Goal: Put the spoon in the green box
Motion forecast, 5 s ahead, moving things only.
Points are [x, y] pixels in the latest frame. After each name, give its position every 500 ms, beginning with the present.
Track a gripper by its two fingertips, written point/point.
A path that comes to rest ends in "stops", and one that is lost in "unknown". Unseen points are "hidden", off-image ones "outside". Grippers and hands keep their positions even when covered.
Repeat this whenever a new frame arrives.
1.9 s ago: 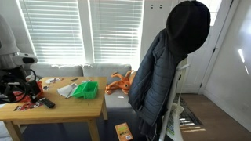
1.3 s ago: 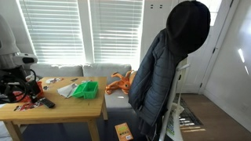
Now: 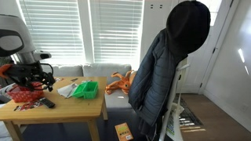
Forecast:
metal spoon: [71, 90] [71, 90] [71, 90] [71, 90] [71, 90] [71, 90] [71, 91] [68, 89] [64, 85] [60, 81] [57, 76]
gripper: [51, 91]/[35, 91] [62, 86]/[48, 87] [68, 89]/[55, 90] [70, 90]/[59, 91] [70, 93]/[65, 93] [70, 93]/[66, 93] [71, 94]/[67, 94] [70, 94]/[69, 94] [67, 89]/[66, 89] [60, 84]/[59, 84] [55, 78]/[54, 78]

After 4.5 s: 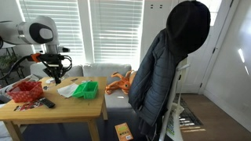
metal spoon: [60, 81] [57, 75] [56, 73] [58, 74] [66, 78] [74, 82] [81, 85] [86, 87] [88, 88] stops
gripper: [60, 84]/[59, 84] [55, 78]/[54, 78] [55, 77]/[53, 77] [55, 77]/[54, 77] [63, 79]/[61, 79] [73, 85]/[72, 85] [80, 88]/[79, 88] [85, 90]/[84, 90] [87, 90]/[86, 90] [87, 91]/[86, 91] [88, 91]/[84, 91]

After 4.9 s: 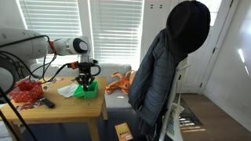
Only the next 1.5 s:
gripper: [87, 91]/[85, 92] [91, 88]/[82, 88] [91, 76]/[78, 76] [78, 62]/[65, 63]

